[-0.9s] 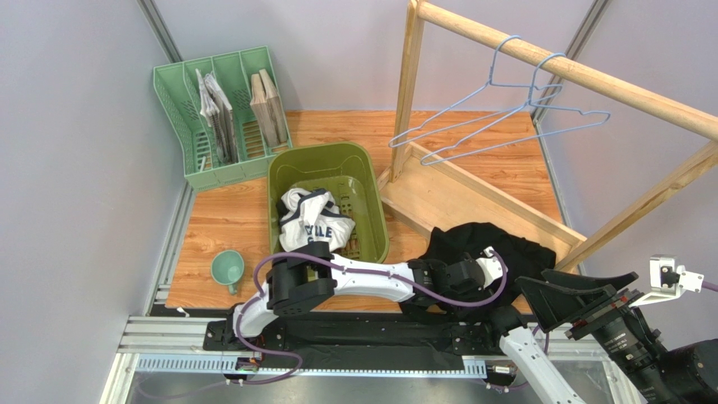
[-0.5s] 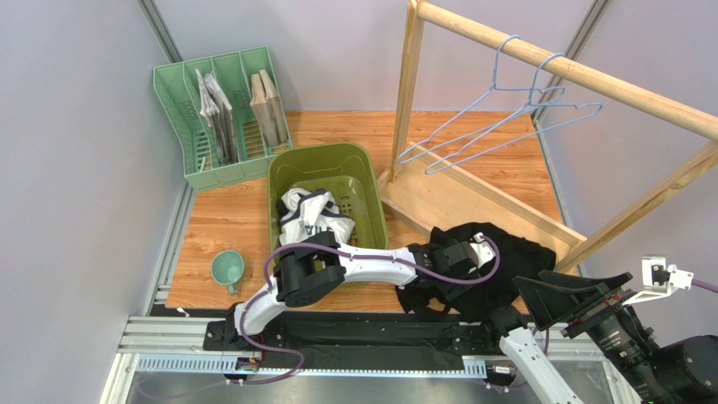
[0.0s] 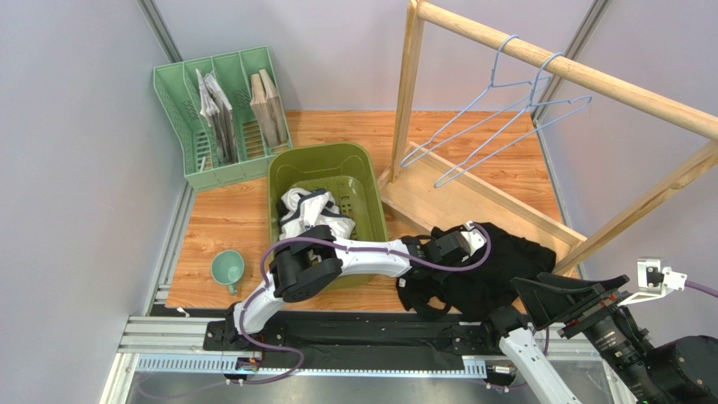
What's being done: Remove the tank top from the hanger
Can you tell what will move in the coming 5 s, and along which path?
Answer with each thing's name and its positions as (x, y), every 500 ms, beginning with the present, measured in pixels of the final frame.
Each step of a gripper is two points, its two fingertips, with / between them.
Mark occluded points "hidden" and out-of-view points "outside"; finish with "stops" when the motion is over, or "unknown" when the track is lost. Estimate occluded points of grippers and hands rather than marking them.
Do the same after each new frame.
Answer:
black tank top: (476, 269) (472, 269) (464, 264) (451, 259) (451, 261) (451, 261) (451, 261) (452, 263) (449, 268) (419, 240) (325, 185)
light blue wire hanger: (484, 109) (477, 111) (479, 118) (477, 120) (489, 125) (493, 124) (485, 123) (493, 123) (488, 123) (487, 123) (493, 123)
light blue wire hanger: (519, 126) (514, 127) (516, 131) (514, 132) (522, 137) stops
left gripper: (460, 272)/(451, 276) (441, 277)/(432, 280) (412, 259)/(405, 266) (397, 253)/(391, 261) (443, 262)/(432, 273) (457, 259)/(438, 279) (468, 260)/(447, 280) (449, 258)/(440, 265) (441, 251)/(437, 255) (400, 215)/(397, 220) (310, 184)/(306, 190)

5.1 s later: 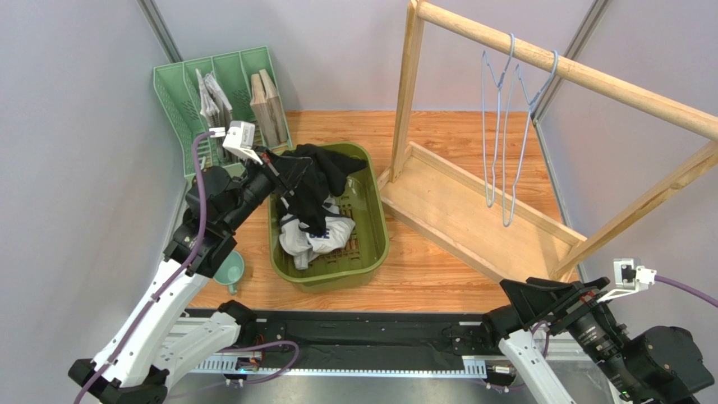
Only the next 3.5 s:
black tank top: (315, 180) (329, 215) (335, 225) (338, 228) (344, 226) stops
left gripper: (301, 181)/(296, 187) (340, 200)/(334, 206) (348, 220)/(340, 225) (349, 217)/(341, 234) (339, 229)/(320, 254) (315, 251)/(329, 271) (324, 259)/(333, 277) (328, 259)/(333, 277)
right gripper: (500, 282)/(527, 278) (496, 278)/(523, 276) (493, 277)/(519, 275) (477, 272)/(501, 271) (445, 272)/(465, 270) (419, 252)/(435, 247) stops

